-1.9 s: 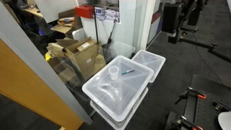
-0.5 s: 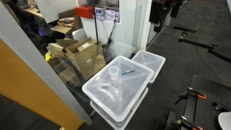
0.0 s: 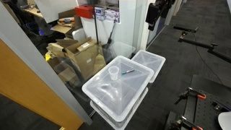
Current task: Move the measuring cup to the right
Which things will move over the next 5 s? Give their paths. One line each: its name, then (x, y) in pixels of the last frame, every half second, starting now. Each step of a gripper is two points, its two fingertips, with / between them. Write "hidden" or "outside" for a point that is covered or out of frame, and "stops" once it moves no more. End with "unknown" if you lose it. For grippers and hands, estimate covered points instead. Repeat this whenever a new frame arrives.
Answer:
gripper: (163, 18)/(151, 29) (160, 22)/(151, 32) (161, 25)/(152, 34) (158, 23)/(149, 32) (147, 22)/(138, 30) (138, 25)/(130, 33) (134, 32)/(127, 40) (134, 39)/(126, 47) (134, 44)/(128, 52) (134, 45)/(128, 53) (132, 51)/(125, 59)

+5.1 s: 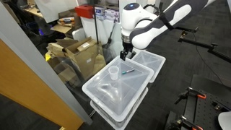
clear plastic measuring cup: (114, 73) (114, 73) (114, 73) (114, 73) (114, 73) (114, 73) (114, 73) (114, 73) (115, 72) (115, 71) (116, 66)
gripper: (130, 52)/(124, 60) (127, 53)/(120, 61) (124, 55)/(118, 62) (122, 58)/(116, 64) (121, 60)/(115, 66) (121, 62)/(116, 68) (121, 64)/(116, 70) (120, 66)/(117, 69) (118, 67)/(117, 67) (117, 66)/(117, 66) (119, 61)/(119, 62)

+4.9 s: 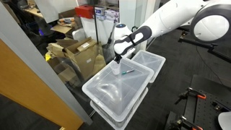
clear plastic measuring cup: (115, 68) (117, 63) (119, 61) (121, 61) (123, 61) stops
gripper: (118, 63)/(118, 63) (121, 58)/(120, 59) (123, 57)/(122, 57) (126, 56)/(126, 56) (128, 57)/(128, 57) (129, 57)/(127, 58) (131, 55)/(124, 56) (131, 53)/(123, 55) stops

